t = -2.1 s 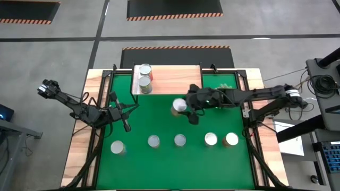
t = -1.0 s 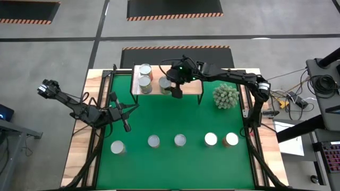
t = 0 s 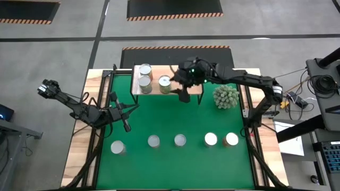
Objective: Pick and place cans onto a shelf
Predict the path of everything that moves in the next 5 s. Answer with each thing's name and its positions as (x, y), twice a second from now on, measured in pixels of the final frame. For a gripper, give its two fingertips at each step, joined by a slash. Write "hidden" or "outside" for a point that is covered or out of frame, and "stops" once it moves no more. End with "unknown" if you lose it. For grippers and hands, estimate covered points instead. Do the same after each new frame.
robot's right gripper: (170, 91)/(170, 82) (172, 92)/(172, 91) (170, 87)/(170, 86) (174, 79)/(174, 79) (170, 77)/(170, 77) (169, 78)/(169, 78) (167, 75)/(167, 75) (164, 83)/(164, 83) (168, 80)/(168, 80) (166, 76)/(166, 76) (163, 76)/(163, 76)

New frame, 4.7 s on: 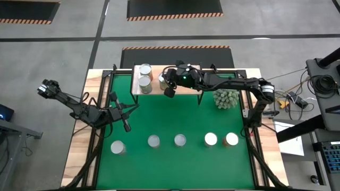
robot's right gripper: (163, 75)/(163, 75) (163, 78)/(163, 78) (163, 77)/(163, 77) (165, 71)/(165, 71) (164, 77)/(164, 77) (163, 81)/(163, 81) (163, 81)/(163, 81) (162, 79)/(162, 79) (163, 95)/(163, 95) (191, 128)/(191, 128) (206, 138)/(206, 138)

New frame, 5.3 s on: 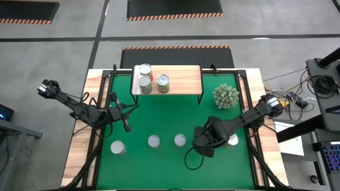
silver-topped tin can: hidden hidden hidden (210, 140) (210, 140) (209, 140) (209, 140) (208, 141) (205, 143) (188, 111) (189, 74)
robot's right gripper: (206, 139)/(207, 135) (212, 136)/(215, 128) (210, 143)/(212, 135) (210, 144)/(213, 135) (210, 148)/(214, 135) (209, 147)/(213, 134) (210, 146)/(214, 134) (207, 148)/(210, 136) (203, 149)/(207, 138) (188, 115)/(194, 105) (188, 76)/(195, 68)

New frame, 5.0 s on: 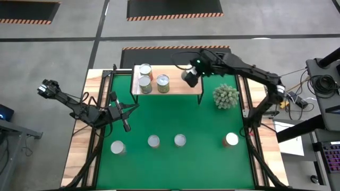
silver-topped tin can: (189, 74) (180, 75) (178, 74) (177, 74) (176, 73) (175, 73) (174, 73) (168, 73) (164, 73) stops
robot's right gripper: (188, 76)/(195, 68) (179, 76)/(185, 67) (176, 72)/(183, 62) (189, 76)/(192, 70) (184, 68)/(184, 67) (182, 60)/(182, 60) (185, 67)/(185, 67) (173, 66)/(173, 66) (174, 66)/(174, 66) (169, 64)/(169, 64) (169, 62)/(169, 62)

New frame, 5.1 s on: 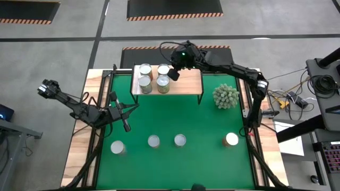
orange-labelled tin can: (231, 140) (231, 140) (231, 140) hidden hidden hidden hidden (209, 126) (190, 95) (185, 86) (184, 84)
robot's right gripper: (169, 63)/(169, 63) (183, 110)/(183, 110) (230, 139)/(230, 139) (230, 143)/(236, 138) (227, 146)/(238, 137) (228, 145)/(238, 136) (227, 144)/(235, 137) (210, 131)/(217, 123) (191, 100)/(198, 90) (186, 86)/(192, 77) (183, 88)/(188, 77)

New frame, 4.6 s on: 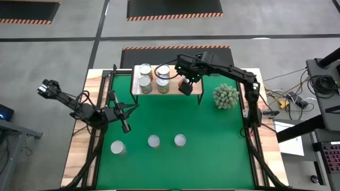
robot's left gripper: (139, 105)/(139, 105) (139, 105)/(139, 105) (139, 105)/(139, 105) (139, 105)/(139, 105) (139, 105)/(139, 105) (139, 105)/(139, 105) (140, 105)/(140, 105) (140, 106)/(140, 106) (142, 103)/(142, 103) (129, 131)/(129, 131) (119, 149)/(119, 149)
robot's right gripper: (185, 86)/(191, 77) (182, 87)/(188, 77) (187, 83)/(193, 72) (197, 81)/(198, 79) (190, 80)/(190, 80) (189, 79)/(189, 79) (184, 96)/(184, 96) (187, 114)/(187, 114) (196, 110)/(196, 110) stops

